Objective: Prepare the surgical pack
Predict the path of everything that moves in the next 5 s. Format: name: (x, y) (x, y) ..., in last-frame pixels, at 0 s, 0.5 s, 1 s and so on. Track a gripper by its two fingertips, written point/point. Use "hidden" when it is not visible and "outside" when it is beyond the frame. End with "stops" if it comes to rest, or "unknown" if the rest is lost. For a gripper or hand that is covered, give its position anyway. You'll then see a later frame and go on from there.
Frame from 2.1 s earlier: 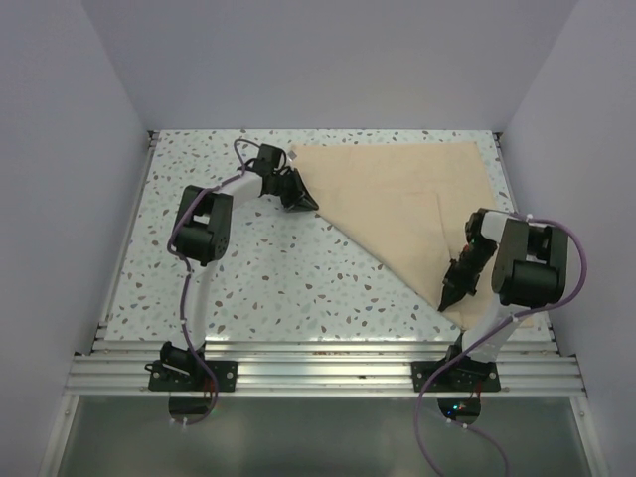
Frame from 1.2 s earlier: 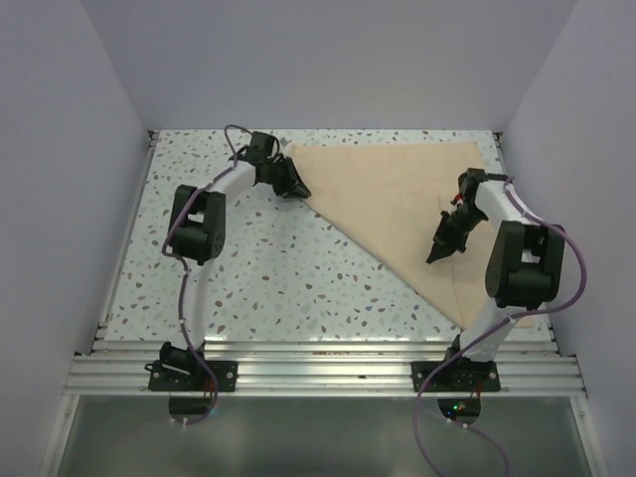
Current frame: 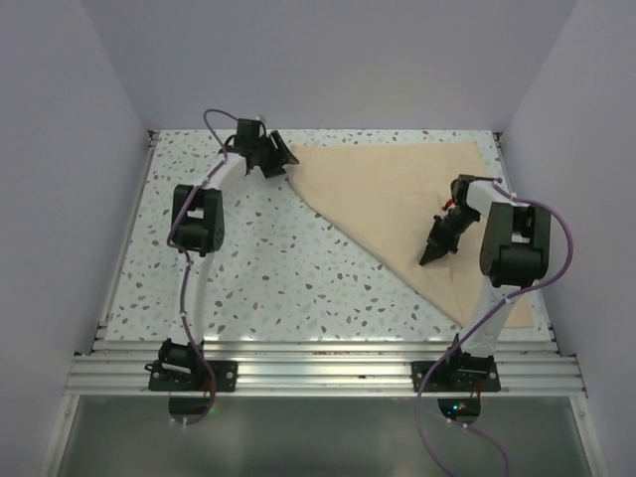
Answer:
beige surgical wrap cloth: (421, 212) (421, 212) (421, 212) (421, 212) (421, 212) (421, 211) (422, 211) (425, 214) (434, 220) (440, 225) (442, 228)
robot's left gripper: (286, 172)/(298, 163) (280, 153)/(296, 146) (285, 153)/(298, 150) (293, 154)/(304, 151) (297, 153)/(301, 151) (298, 155)/(298, 155) (305, 138)/(305, 138) (342, 155)/(342, 155) (388, 173)/(388, 173) (411, 187)/(411, 187) (427, 205)/(427, 205)
robot's right gripper: (422, 263)/(422, 263) (420, 262)/(420, 262) (420, 259)/(420, 259) (420, 257)/(420, 257) (420, 257)/(420, 257) (420, 256)/(420, 256) (421, 256)/(421, 256) (425, 250)/(425, 250) (430, 255)/(430, 255) (427, 260)/(427, 260) (427, 262)/(427, 262)

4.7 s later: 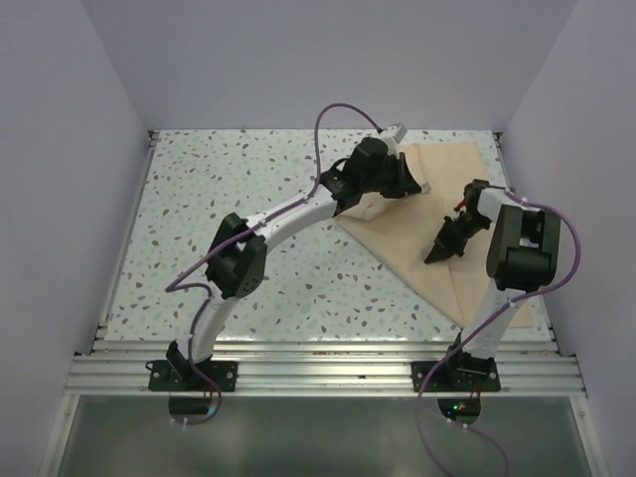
beige surgical wrap cloth: (441, 227) (442, 228) (443, 230) (443, 230) (443, 230) (444, 231) (446, 232) (448, 235) stops
robot's left gripper: (421, 190)/(421, 190) (426, 217)/(426, 217) (405, 224)/(420, 227) (356, 189)/(366, 189) (347, 195)/(357, 194) (338, 192)/(348, 192) (336, 190)/(346, 190) (340, 196)/(350, 195) (367, 215)/(372, 215) (376, 243)/(377, 243) (375, 247)/(376, 247)
robot's right gripper: (427, 262)/(427, 262) (427, 262)/(427, 262) (432, 258)/(432, 259) (416, 226)/(425, 237) (407, 223)/(412, 232) (410, 230)/(410, 230) (421, 239)/(421, 239) (422, 260)/(422, 260) (425, 270)/(426, 270) (414, 248)/(416, 249) (418, 277)/(418, 277)

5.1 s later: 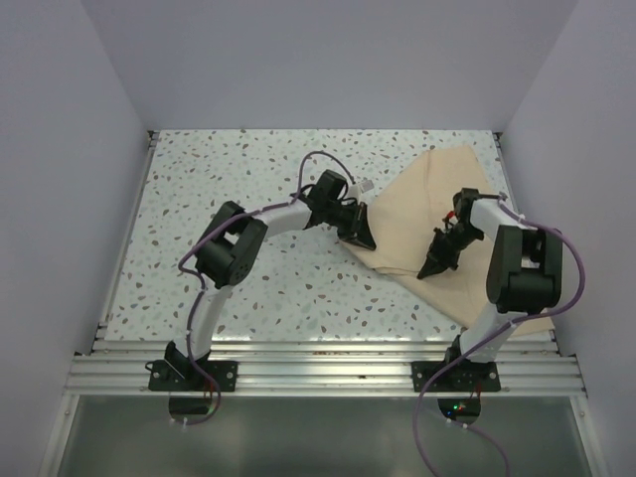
robot's left gripper: (375, 247)/(376, 247) (374, 241)/(376, 241) (363, 238)/(364, 238) (331, 217)/(332, 217) (338, 225)/(340, 225) (337, 229)/(339, 229) (336, 230)/(338, 230) (335, 231)/(337, 231) (336, 233)/(337, 233) (333, 245)/(334, 245) (335, 241)/(336, 241)
robot's right gripper: (420, 277)/(420, 277) (431, 268)/(431, 268) (443, 268)/(445, 269) (490, 289)/(503, 303) (507, 303)/(516, 314) (488, 301)/(491, 304) (484, 297)/(491, 304) (509, 313)/(522, 333) (518, 305)/(528, 327) (526, 312)/(533, 333) (530, 317)/(531, 321)

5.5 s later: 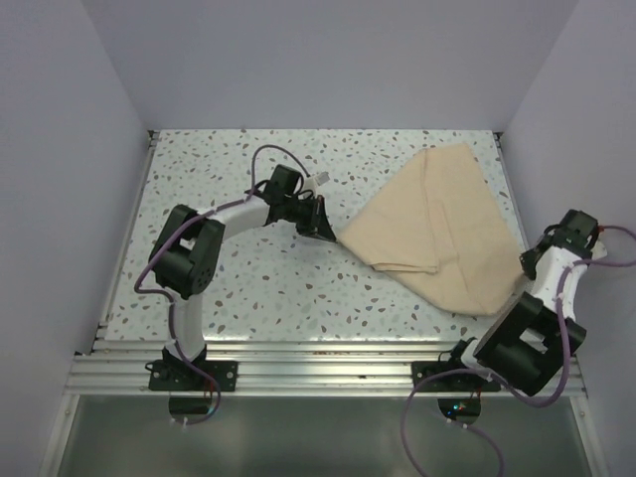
beige surgical wrap cloth: (443, 235) (430, 225) (418, 218) (414, 216) (413, 216) (411, 216) stops
robot's left gripper: (335, 239)/(335, 239) (355, 233)/(355, 233) (364, 242)/(364, 242) (353, 230)/(353, 230) (342, 221)/(344, 220) (335, 213)/(344, 211) (343, 206)/(352, 204) (356, 214)/(358, 213) (375, 225)/(377, 224) (373, 221)/(376, 221) (357, 215)/(360, 215)
robot's right gripper: (526, 271)/(527, 271) (461, 236)/(461, 236) (393, 197)/(393, 197) (387, 193)/(388, 193) (383, 191)/(384, 192) (359, 183)/(379, 189) (390, 215)/(399, 219) (381, 260)/(382, 261) (416, 236)/(416, 236) (426, 210)/(427, 210) (401, 220)/(401, 221)

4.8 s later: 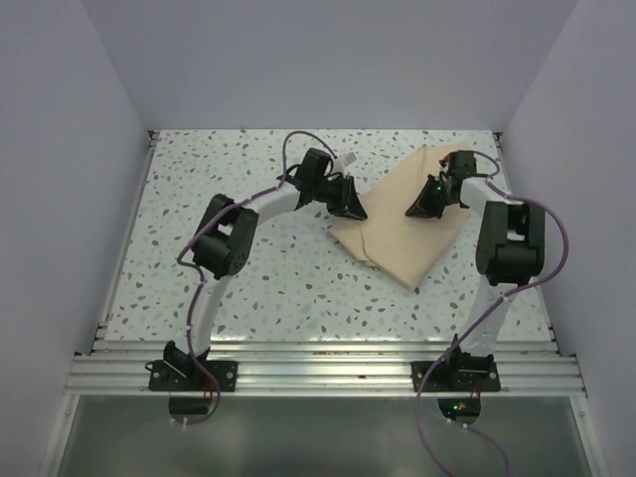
beige surgical wrap cloth: (410, 216) (400, 216) (394, 217) (394, 217) (393, 217) (393, 216) (393, 216) (393, 216) (388, 216) (374, 216) (367, 218)
robot's left gripper: (363, 217)/(366, 217) (347, 210)/(351, 209) (371, 184)/(374, 184) (371, 194)/(373, 194) (361, 208)/(362, 208) (358, 202)/(359, 201) (357, 203)/(358, 202) (354, 194)/(355, 193) (351, 201)/(352, 200) (327, 220)/(328, 220) (314, 206)/(326, 201)
robot's right gripper: (407, 213)/(407, 214) (384, 224)/(385, 224) (413, 216)/(413, 216) (408, 235)/(408, 235) (424, 239)/(425, 239) (427, 228)/(427, 228) (428, 245)/(428, 245) (440, 214)/(440, 214) (432, 237)/(432, 237) (422, 232)/(422, 233) (422, 201)/(428, 207)

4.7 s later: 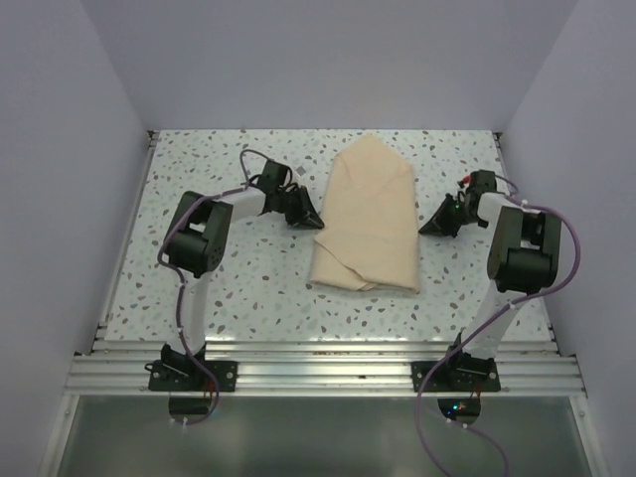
beige surgical wrap cloth: (367, 218) (367, 218) (367, 218) (367, 218) (367, 218) (363, 218) (361, 228) (362, 242) (363, 257) (363, 266) (364, 269)
robot's left gripper: (321, 226)/(323, 225) (310, 173)/(329, 167) (308, 169)/(328, 166) (333, 168)/(350, 165) (334, 168)/(336, 167) (326, 169)/(326, 169) (321, 174)/(321, 174) (319, 199)/(319, 199) (325, 232)/(325, 232) (319, 258)/(319, 258) (319, 273)/(320, 273)
robot's right gripper: (421, 231)/(421, 231) (415, 185)/(428, 198) (395, 167)/(409, 179) (396, 169)/(409, 179) (401, 176)/(406, 179) (399, 173)/(400, 173) (398, 190)/(398, 191) (403, 196)/(403, 196) (406, 223)/(406, 224) (406, 249)/(407, 249) (409, 259)/(409, 259)

